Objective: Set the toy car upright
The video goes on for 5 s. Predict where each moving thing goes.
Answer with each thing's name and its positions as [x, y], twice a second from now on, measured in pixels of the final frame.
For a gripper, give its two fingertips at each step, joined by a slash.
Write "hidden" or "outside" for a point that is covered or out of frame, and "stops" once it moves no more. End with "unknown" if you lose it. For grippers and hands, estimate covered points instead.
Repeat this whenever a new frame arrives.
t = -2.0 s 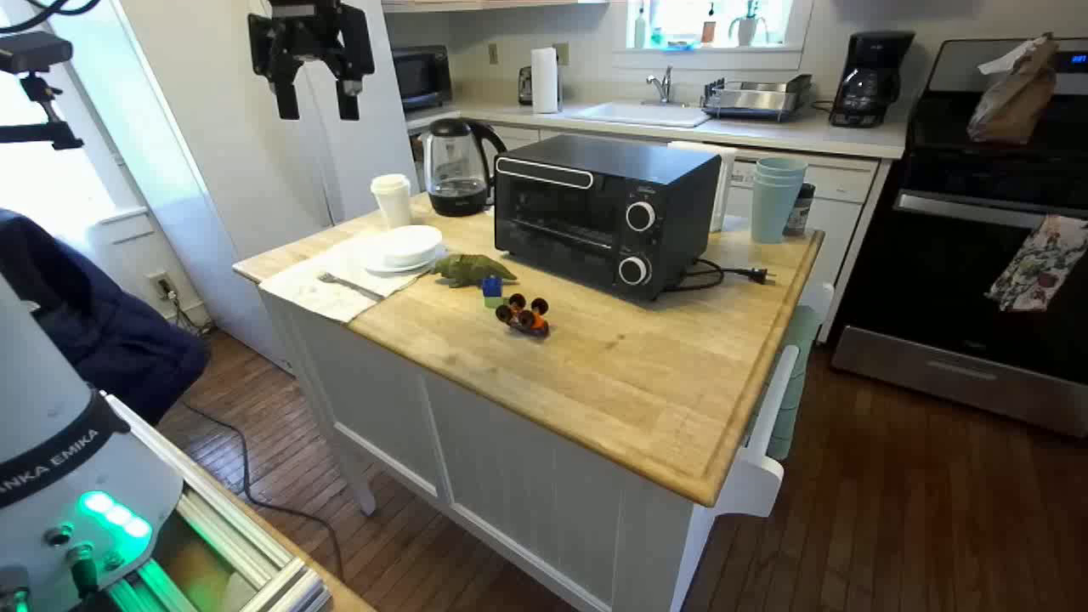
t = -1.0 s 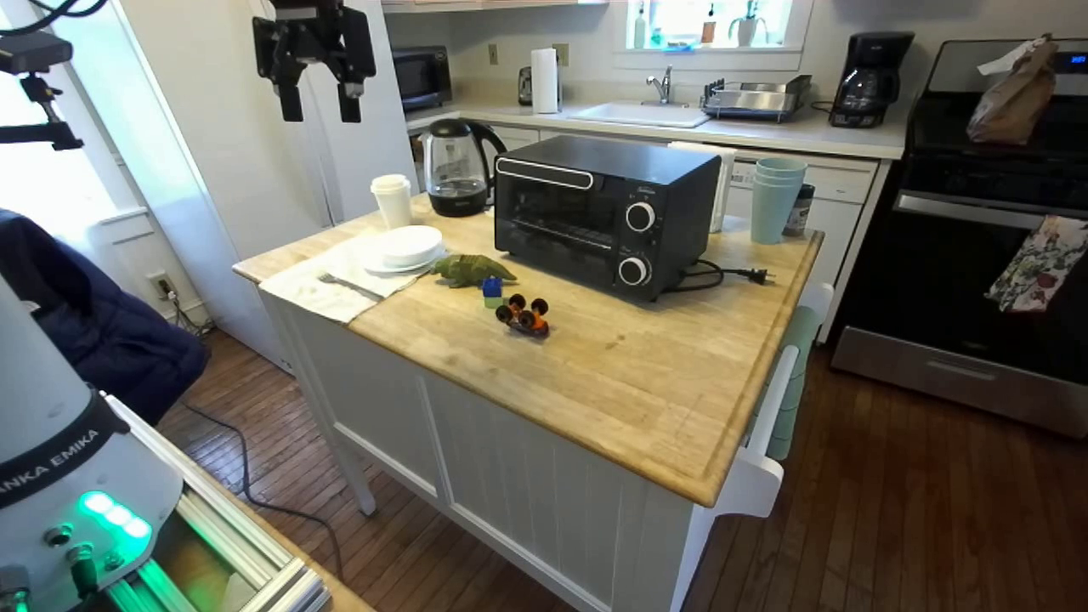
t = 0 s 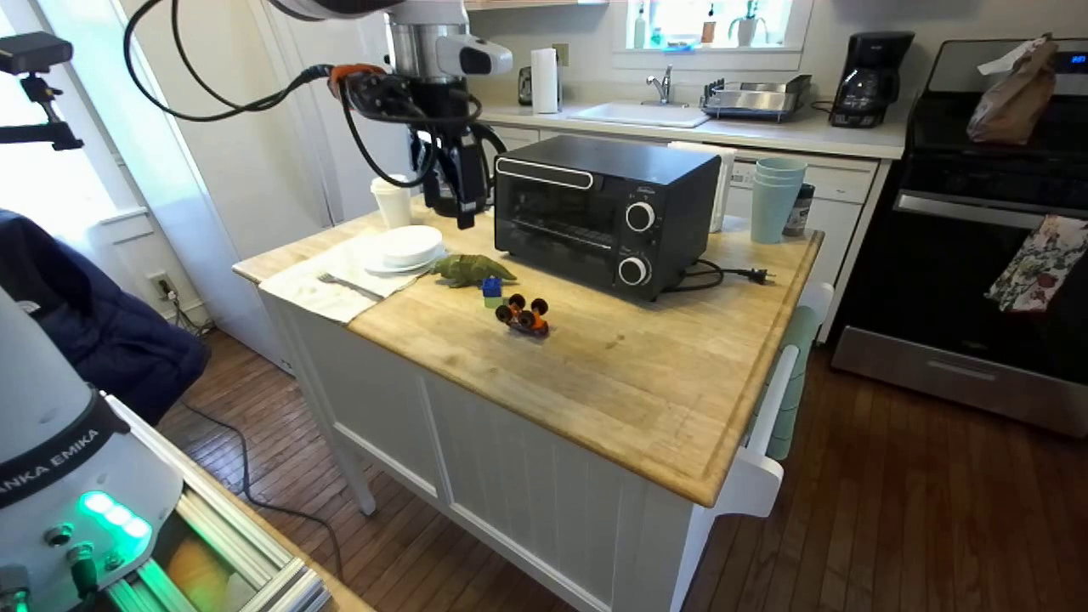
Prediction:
gripper: [468, 226]/[437, 207] [484, 260]/[455, 236] [491, 264]/[463, 239] [515, 277]/[495, 244] [528, 294]/[511, 259] [529, 303]/[515, 267] [528, 309]/[515, 274] [528, 316]/[516, 280] stops

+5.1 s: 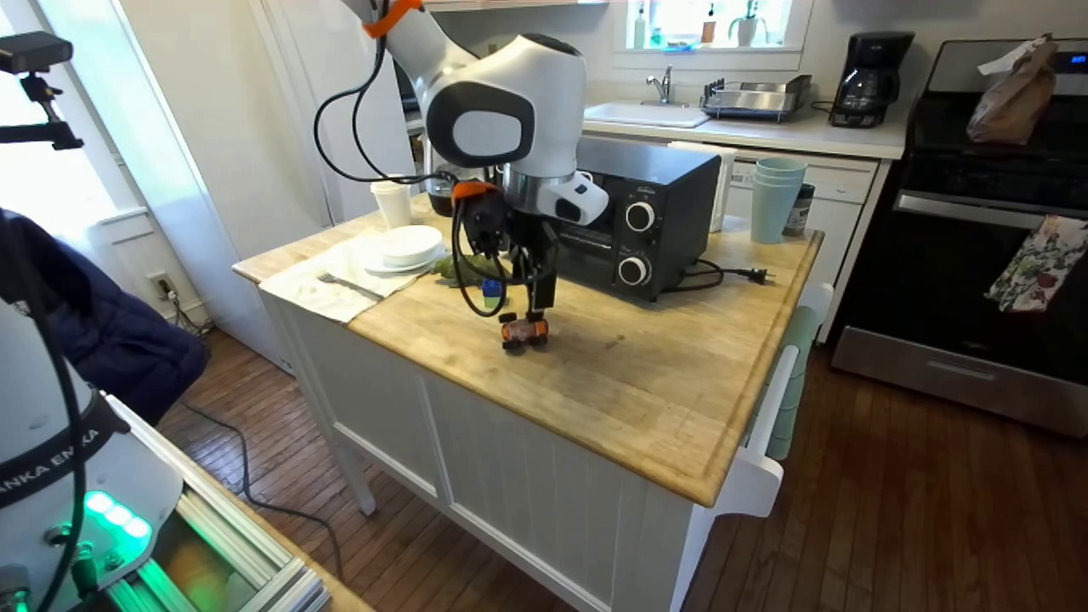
gripper: [534, 319]/[519, 286] [545, 320]/[530, 287] [555, 335]/[537, 304] [555, 340]/[536, 310] [560, 338]/[540, 310] [560, 337]/[541, 312] [558, 338]/[542, 315] [556, 337]/[543, 319] [552, 337]/[543, 323] [550, 335]/[545, 327] [551, 332]/[550, 331]

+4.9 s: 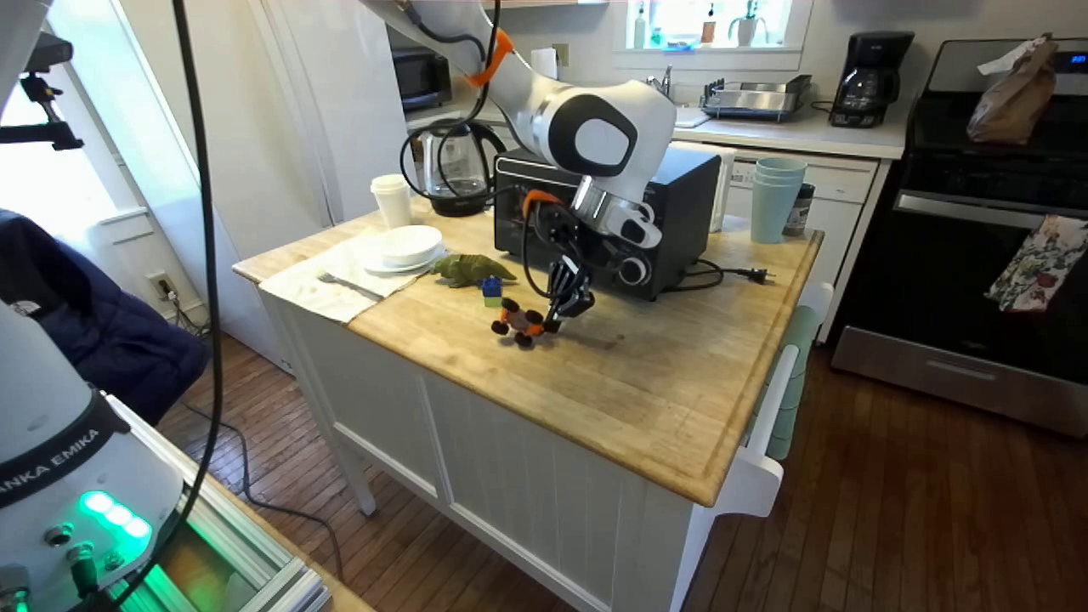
orange toy car with black wheels: [522, 323] [523, 323] [528, 314] [538, 303] [539, 292] [538, 283] [546, 274] [556, 272] [565, 275] [573, 278] [578, 284]
gripper: [550, 332]/[550, 331] [553, 332]/[552, 332] [556, 326]/[556, 325] [564, 309]/[564, 308] [568, 295]/[568, 294] [569, 279]/[569, 278] [579, 267]/[578, 267] [585, 257]/[584, 256] [590, 262]/[590, 262] [603, 266]/[603, 265] [609, 275]/[609, 274]

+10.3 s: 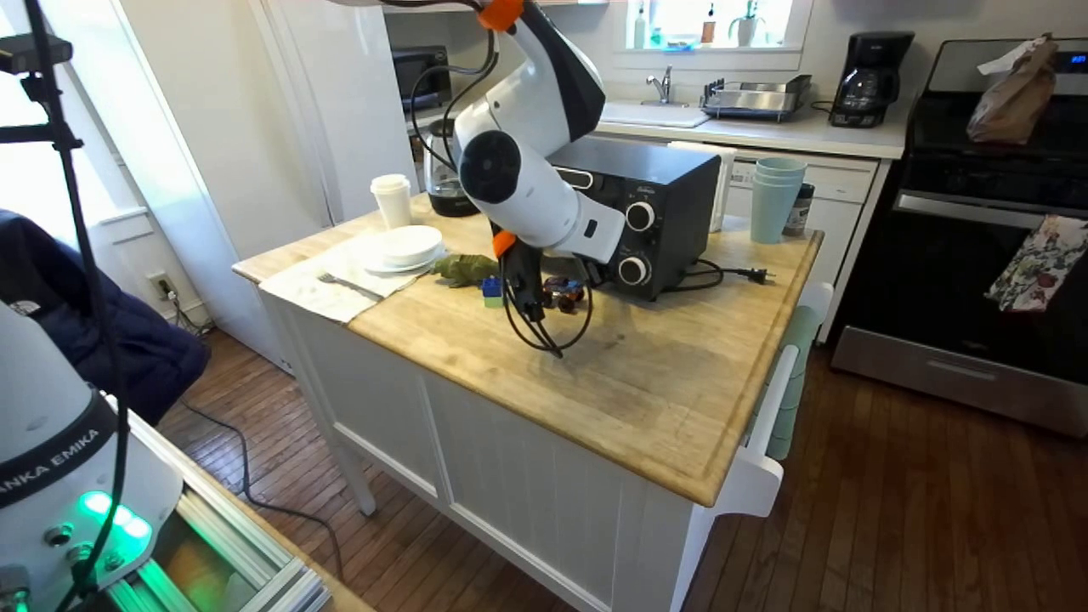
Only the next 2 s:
gripper: [607, 278]/[595, 250] [601, 290]/[581, 248] [588, 300]/[563, 262] [590, 290]/[560, 258] [587, 270]/[554, 241]

